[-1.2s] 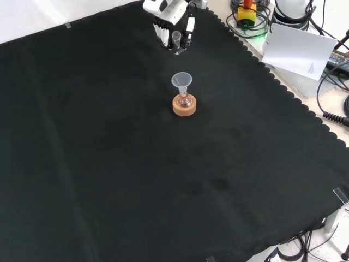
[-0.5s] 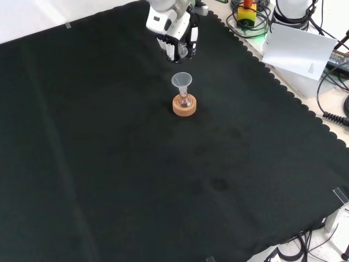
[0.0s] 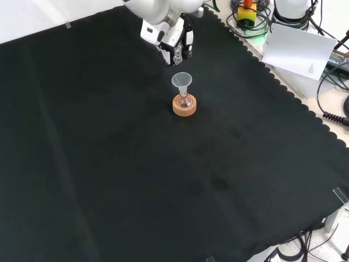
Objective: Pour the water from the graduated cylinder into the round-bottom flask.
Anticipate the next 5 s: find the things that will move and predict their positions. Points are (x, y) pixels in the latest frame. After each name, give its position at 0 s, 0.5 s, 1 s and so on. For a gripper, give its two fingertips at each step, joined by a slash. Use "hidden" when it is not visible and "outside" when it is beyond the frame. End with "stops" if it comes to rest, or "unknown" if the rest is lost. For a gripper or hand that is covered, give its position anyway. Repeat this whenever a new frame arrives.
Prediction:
robot gripper: (172, 58)/(183, 55) (174, 58)/(185, 55) (176, 58)/(187, 55) (177, 57)/(188, 54) (178, 57)/(189, 54) (179, 56)/(190, 54) (179, 56)/(190, 54) (178, 55)/(189, 53) stops

